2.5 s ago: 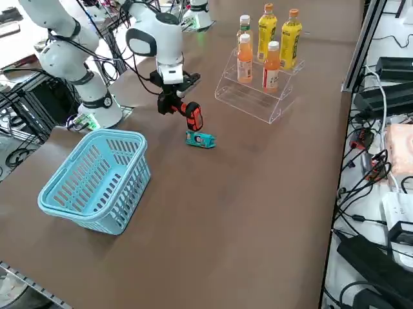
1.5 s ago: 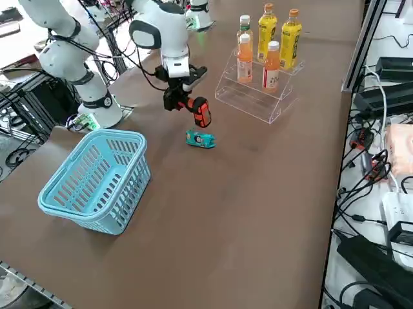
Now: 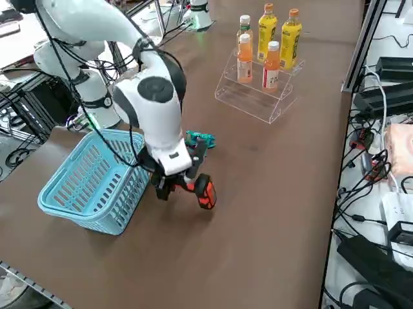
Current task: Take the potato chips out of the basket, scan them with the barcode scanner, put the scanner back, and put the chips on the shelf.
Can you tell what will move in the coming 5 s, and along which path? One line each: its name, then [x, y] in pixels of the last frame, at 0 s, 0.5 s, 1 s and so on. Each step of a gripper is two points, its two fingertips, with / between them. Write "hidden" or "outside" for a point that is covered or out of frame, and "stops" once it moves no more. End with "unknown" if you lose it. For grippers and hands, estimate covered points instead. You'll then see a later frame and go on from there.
red and black barcode scanner: [187, 189] [187, 197] [187, 205] [187, 211] stops
gripper: [172, 192]/[174, 188] [172, 206]/[174, 202] [173, 210]/[175, 207] [173, 215]/[175, 210] [171, 218]/[174, 210] [169, 222]/[176, 206] [169, 224]/[179, 201] [179, 199]/[188, 175] [193, 152]/[204, 134] [199, 134]/[211, 121] [198, 136]/[209, 124]

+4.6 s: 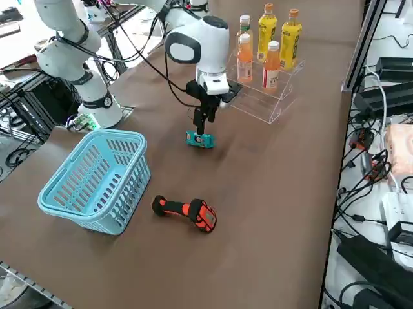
teal potato chip pack: [200, 139] [200, 139] [200, 139] [200, 139] [200, 139] [201, 140] [205, 131] [211, 119] [218, 106] [230, 91] [234, 91]
gripper: [200, 134]/[211, 122] [197, 137]/[208, 125] [194, 139]/[205, 127] [194, 142]/[204, 130] [193, 143]/[204, 131] [193, 145]/[202, 135] [196, 143]/[199, 139] [199, 137]/[202, 134] [216, 107]/[219, 105] [227, 91]/[230, 88] [232, 96]/[234, 92]

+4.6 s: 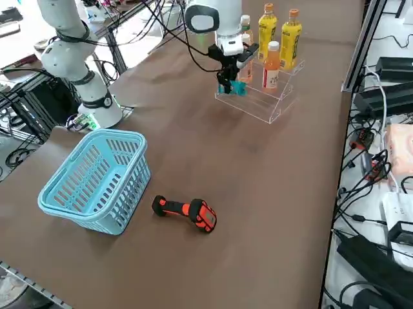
teal potato chip pack: [232, 88] [235, 92] [237, 92] [238, 91] [239, 91] [239, 93] [238, 95] stops
gripper: [229, 92]/[232, 89] [232, 96]/[235, 93] [233, 98]/[236, 95] [236, 96]/[238, 92] [237, 95]/[240, 92] [236, 96]/[240, 91] [235, 97]/[240, 91] [234, 98]/[241, 90] [234, 99]/[244, 87] [234, 99]/[245, 86] [225, 107]/[235, 92]

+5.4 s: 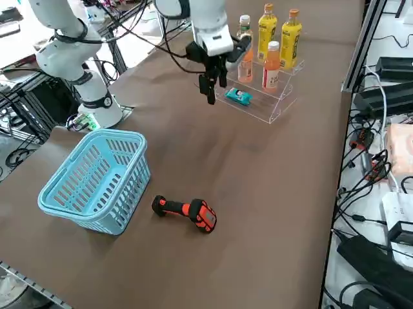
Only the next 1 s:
gripper: [211, 103]/[224, 87] [194, 69]/[210, 52] [186, 51]/[203, 35]

